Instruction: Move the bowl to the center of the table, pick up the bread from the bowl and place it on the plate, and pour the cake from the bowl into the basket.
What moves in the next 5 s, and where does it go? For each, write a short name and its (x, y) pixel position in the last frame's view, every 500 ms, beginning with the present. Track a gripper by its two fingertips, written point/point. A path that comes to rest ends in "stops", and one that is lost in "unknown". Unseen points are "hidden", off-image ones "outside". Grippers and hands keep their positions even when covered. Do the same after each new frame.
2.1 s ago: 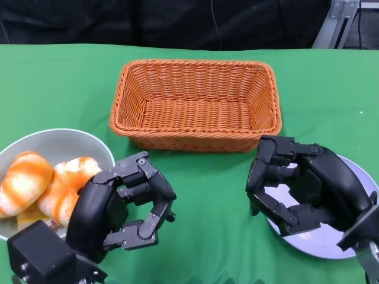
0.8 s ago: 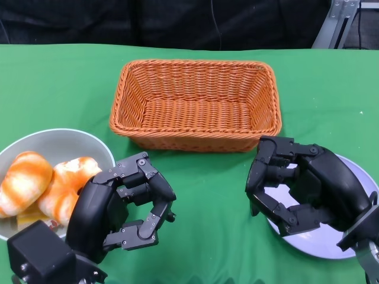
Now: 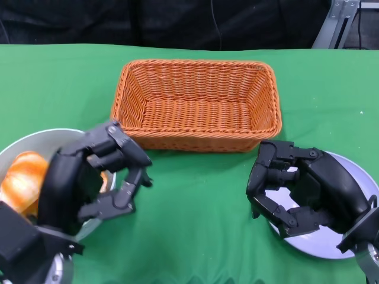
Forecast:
gray bowl: (47, 189) (47, 189) (47, 189) (47, 189) (47, 189) (47, 189) (47, 189) (48, 189) (49, 189) (50, 189) (60, 189)
orange striped ring bread: (21, 185) hidden (21, 185) (21, 185) (21, 185) (21, 185) (21, 185) (21, 185) (23, 185) (25, 185) (37, 189)
orange striped ring bread: (72, 192) (72, 192) (72, 192) (72, 192) (72, 192) (72, 192) (72, 192) (73, 192) (74, 192) (76, 192) (88, 192)
yellow cake slice: (36, 218) (36, 218) (36, 218) (36, 218) (36, 218) (36, 218) (36, 218) (36, 218) (37, 217) (37, 217) (49, 218)
left gripper: (143, 165)/(150, 163) (129, 145)/(133, 112) (66, 127)/(56, 73) (33, 135)/(12, 82) (10, 139)/(0, 95) (5, 140)/(0, 101) outside outside outside (12, 157)/(0, 136) (25, 161)/(7, 140)
right gripper: (250, 193)/(248, 195) (250, 195)/(248, 197) (248, 196)/(246, 198) (248, 198)/(246, 200) (248, 199)/(246, 201) (247, 201)/(244, 202) (244, 202)/(242, 204) (243, 203)/(241, 205) stops

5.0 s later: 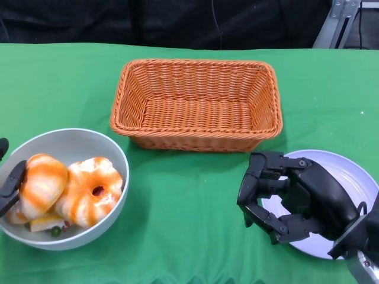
gray bowl: (60, 189) (76, 190) (103, 193) (121, 197) (137, 201) (150, 202) (162, 203) (175, 203) (188, 202) (197, 203) (197, 204)
orange striped ring bread: (37, 189) (53, 192) (79, 196) (98, 201) (114, 206) (127, 205) (139, 205) (151, 203) (162, 199) (171, 200) (171, 201)
orange striped ring bread: (88, 192) (105, 192) (130, 194) (149, 199) (165, 204) (177, 205) (189, 206) (201, 207) (211, 205) (220, 207) (221, 208)
yellow cake slice: (49, 218) (66, 220) (91, 224) (108, 229) (122, 233) (133, 234) (143, 234) (155, 234) (168, 231) (176, 231) (177, 232)
salmon pink cake slice: (91, 208) (108, 209) (133, 214) (151, 218) (166, 223) (178, 224) (189, 225) (201, 226) (213, 224) (221, 226) (222, 226)
left gripper: (25, 161)/(7, 140) (40, 166)/(24, 143) (67, 171)/(50, 145) (87, 177)/(69, 148) (104, 182)/(84, 151) (118, 181)/(97, 151) (132, 181)/(110, 150) (145, 180)/(122, 150) (158, 179)/(134, 150) (168, 181)/(144, 150) (151, 170)/(129, 130)
right gripper: (241, 203)/(239, 205) (241, 203)/(239, 205) (241, 202)/(238, 204) (243, 194)/(241, 196) (248, 183)/(245, 185) (248, 179)/(245, 181) (248, 175)/(245, 177) (248, 171)/(245, 173) (249, 168)/(245, 169) stops

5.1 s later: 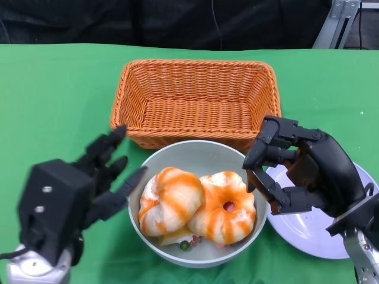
left gripper: (147, 167)/(126, 126) (117, 166)/(104, 129) (97, 167)/(96, 143) (95, 168)/(103, 161) (97, 168)/(104, 161) (102, 169)/(108, 162) (107, 170)/(112, 164) (106, 168)/(111, 162) (100, 168)/(105, 162) (101, 169)/(106, 163) (101, 170)/(106, 165)
right gripper: (249, 166)/(243, 168) (250, 174)/(242, 173) (245, 190)/(230, 172) (223, 213)/(194, 165) (197, 229)/(156, 171) (184, 237)/(140, 185) (185, 238)/(142, 196) (180, 239)/(140, 198) (175, 232)/(140, 200) (171, 227)/(139, 205) (169, 226)/(142, 205)

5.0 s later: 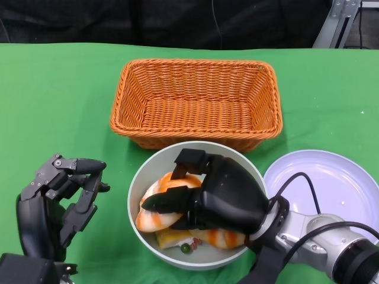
orange striped ring bread: (169, 202) (163, 161) (206, 144) (258, 134) (285, 149) (300, 173) (305, 190) (308, 200) (306, 202) (303, 197) (305, 191)
left gripper: (101, 170)/(106, 165) (98, 172)/(104, 167) (94, 170)/(99, 165) (90, 170)/(95, 165) (87, 171)/(91, 167) (85, 172)/(90, 167) (84, 172)/(89, 167) (84, 172)/(88, 167) (84, 174)/(89, 169) (85, 176)/(89, 171) (85, 177)/(90, 171)
right gripper: (169, 226)/(142, 205) (165, 188)/(144, 157) (206, 160)/(195, 124) (258, 140)/(255, 105) (288, 149)/(286, 118) (303, 170)/(301, 142) (307, 184)/(305, 158) (307, 194)/(306, 169) (305, 197)/(305, 170) (303, 194)/(304, 163) (303, 195)/(310, 153)

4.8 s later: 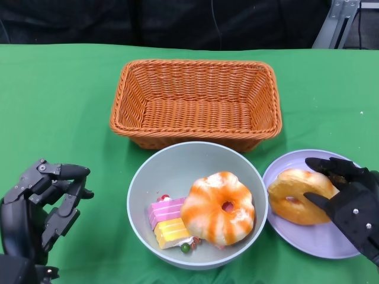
orange striped ring bread: (303, 197) (307, 182) stops
orange striped ring bread: (217, 209) (217, 209) (217, 209) (217, 209) (217, 209) (217, 209) (216, 206) (214, 206) (212, 214) (210, 220) (208, 223)
left gripper: (85, 176)/(90, 171) (85, 177)/(90, 172) (86, 177)/(91, 173) (87, 177)/(92, 173) (93, 175)/(97, 169) (106, 167)/(111, 163) (113, 166)/(118, 162) (114, 167)/(120, 163) (114, 169)/(121, 164) (114, 169)/(123, 164) (116, 170)/(124, 165)
right gripper: (304, 195)/(305, 160) (301, 196)/(317, 142) (291, 192)/(311, 124) (260, 196)/(252, 131) (235, 231)/(205, 173) (230, 234)/(203, 185) (222, 234)/(194, 186) (216, 234)/(187, 180) (205, 246)/(175, 185) (199, 251)/(170, 197) (194, 246)/(169, 203)

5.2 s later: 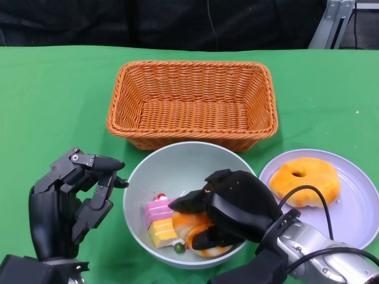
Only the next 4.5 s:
orange striped ring bread: (207, 224) (205, 216) (205, 206) (221, 181) (279, 154) (330, 166) (336, 187) (335, 190) stops
yellow cake slice: (169, 233) (172, 227) (174, 222) stops
magenta cake slice: (163, 211) (167, 204) (170, 199) stops
left gripper: (116, 170)/(125, 165) (115, 172)/(124, 166) (113, 173)/(123, 167) (113, 173)/(122, 167) (110, 171)/(118, 166) (108, 167)/(116, 161) (109, 165)/(115, 159) stops
right gripper: (192, 244)/(168, 205) (187, 222)/(169, 195) (183, 198)/(171, 180) (199, 169)/(189, 150) (261, 138)/(256, 121) (314, 148)/(312, 132) (323, 170)/(320, 156) (321, 174)/(318, 159) (319, 175)/(315, 157) (317, 176)/(312, 154)

